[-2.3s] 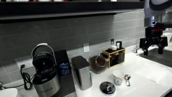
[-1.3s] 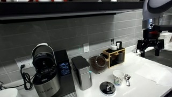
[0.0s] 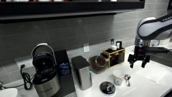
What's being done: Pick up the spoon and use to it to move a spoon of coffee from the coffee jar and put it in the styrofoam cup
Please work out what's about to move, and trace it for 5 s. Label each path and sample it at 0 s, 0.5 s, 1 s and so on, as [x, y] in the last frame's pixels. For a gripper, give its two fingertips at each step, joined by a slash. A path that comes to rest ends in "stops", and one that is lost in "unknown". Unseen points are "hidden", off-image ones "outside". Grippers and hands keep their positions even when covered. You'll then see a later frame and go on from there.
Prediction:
metal spoon: [128, 79] [128, 79] [128, 79] [128, 79] [128, 79] [128, 79] [128, 79] [128, 79] [129, 74] [124, 65] [121, 61]
gripper: [142, 67]/[132, 68] [145, 74]/[134, 74] [144, 78]/[133, 78] [140, 81]/[129, 79] [135, 82]/[126, 80] [133, 82]/[125, 79] [131, 82]/[126, 80] [129, 81]/[128, 81] [129, 77]/[129, 77] [127, 67]/[126, 67] [120, 63]/[120, 62]

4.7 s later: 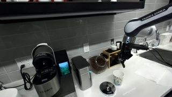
metal spoon: [121, 62] [120, 61] [117, 61] [112, 61] [107, 62] [104, 62] [103, 62] [101, 62] [101, 62] [100, 62] [100, 63]
gripper: [123, 64]/[123, 64] [120, 63]/[120, 63] [119, 63]/[119, 63] [109, 67]/[109, 67] [107, 65]/[106, 65] [106, 64]/[106, 64] [106, 64]/[105, 64] [104, 64]/[103, 64] [103, 63]/[102, 63] [102, 63]/[102, 63] [102, 64]/[101, 65]

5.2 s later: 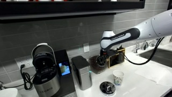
metal spoon: [100, 64] [99, 62] [99, 61] [100, 62] [100, 63] [101, 63] [101, 62] [101, 61] [101, 60] [104, 60] [109, 61]
gripper: [102, 65]/[101, 65] [102, 61]/[102, 61] [103, 60]/[103, 60] [104, 62]/[104, 62] [104, 63]/[104, 64] [104, 64]/[103, 64] [103, 63]/[103, 63] [102, 62]/[102, 62] [103, 60]/[103, 60] [106, 60]/[106, 60] [111, 61]/[110, 61]

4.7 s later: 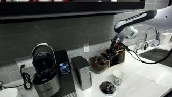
metal spoon: [106, 60] [112, 62] [119, 66] [121, 70] [120, 70] [121, 71] [122, 71] [121, 70] [121, 69] [122, 69] [123, 68]
gripper: [108, 60]/[108, 60] [115, 63]/[114, 62] [122, 66]/[122, 66] [123, 70]/[123, 70] [123, 71]/[123, 71] [124, 71]/[124, 71] [125, 72]/[125, 72] [124, 71]/[124, 71] [124, 69]/[124, 69] [125, 68]/[125, 69] [125, 67]/[125, 67]

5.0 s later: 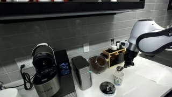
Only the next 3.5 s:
metal spoon: [123, 68] [121, 65] [123, 65] [128, 69] [128, 75] [128, 79] [126, 80] [126, 81]
gripper: [125, 67]/[125, 67] [123, 64]/[123, 65] [125, 64]/[125, 65] [130, 69]/[130, 69] [130, 76]/[130, 76] [128, 78]/[128, 78] [130, 81]/[127, 80] [131, 76]/[124, 74]

